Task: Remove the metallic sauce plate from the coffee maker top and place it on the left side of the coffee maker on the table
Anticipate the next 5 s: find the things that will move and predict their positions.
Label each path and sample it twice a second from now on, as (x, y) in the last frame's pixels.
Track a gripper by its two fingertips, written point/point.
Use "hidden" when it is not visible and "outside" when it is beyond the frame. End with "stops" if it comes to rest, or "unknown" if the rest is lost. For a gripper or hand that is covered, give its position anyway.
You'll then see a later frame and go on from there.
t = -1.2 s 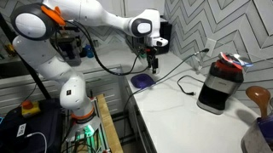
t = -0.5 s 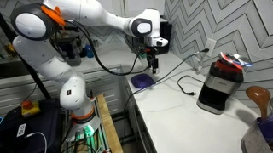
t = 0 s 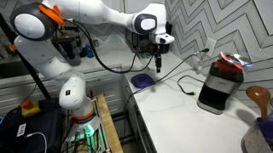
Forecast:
metallic sauce plate: (236, 60) (236, 60) (236, 60) (236, 60) (236, 60) (236, 60) (236, 60) (236, 60) (236, 60) (237, 58) (233, 47)
gripper: (159, 73)/(157, 67) (176, 70)/(179, 62) (190, 63)/(198, 55) (188, 62)/(199, 53) (198, 57)/(215, 47) (200, 58)/(217, 48) (210, 61)/(229, 49) (209, 62)/(224, 53) (215, 63)/(224, 57) (220, 61)/(221, 61) (222, 50)/(222, 50)

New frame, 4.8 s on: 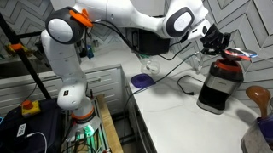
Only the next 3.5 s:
metallic sauce plate: (241, 54) (221, 37) (201, 49) (181, 62) (176, 74) (173, 79) (170, 83) (168, 86)
gripper: (224, 58)/(225, 57) (208, 41)/(208, 41) (178, 56)/(178, 56) (169, 65)/(169, 65) (167, 78)/(167, 78) (165, 84)/(165, 83) (161, 87)/(161, 86) (160, 95)/(161, 95)

